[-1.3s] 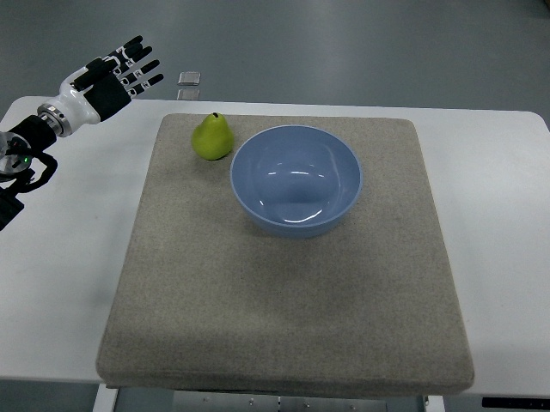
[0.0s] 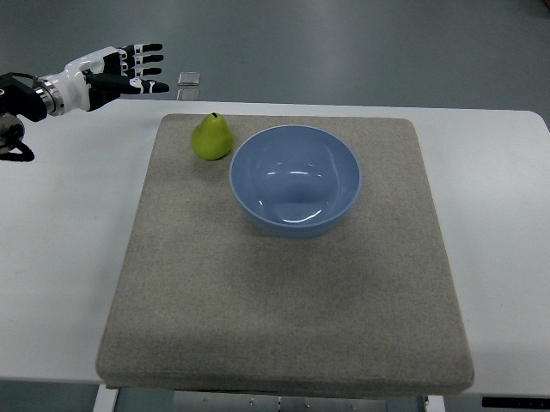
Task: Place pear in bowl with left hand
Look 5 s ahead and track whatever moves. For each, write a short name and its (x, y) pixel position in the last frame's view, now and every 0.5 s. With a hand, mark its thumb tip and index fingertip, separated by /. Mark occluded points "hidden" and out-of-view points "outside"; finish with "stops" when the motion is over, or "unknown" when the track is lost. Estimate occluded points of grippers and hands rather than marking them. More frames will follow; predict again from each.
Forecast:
green pear: (212, 138) (212, 138) (212, 138) (212, 138) (213, 139) (215, 133) (230, 124) (263, 124) (297, 158) (295, 173) (293, 188)
black and white robot hand: (168, 88)/(162, 46) (192, 131)/(209, 78) (201, 148)/(222, 93) (206, 158)/(228, 103) (212, 165)/(232, 117) (218, 160)/(235, 122) (233, 152)/(252, 115) (262, 155)/(290, 115) (292, 188)/(326, 149) (290, 165)/(323, 108) (288, 141)/(319, 66)

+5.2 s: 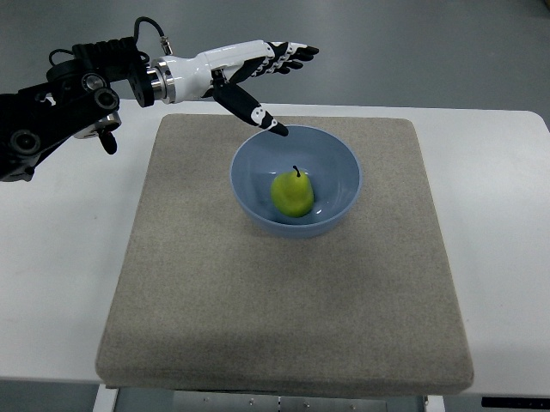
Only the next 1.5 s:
black and white robot hand: (287, 133)/(318, 51) (227, 64)/(220, 7) (147, 74)/(171, 41) (144, 86)/(173, 51)

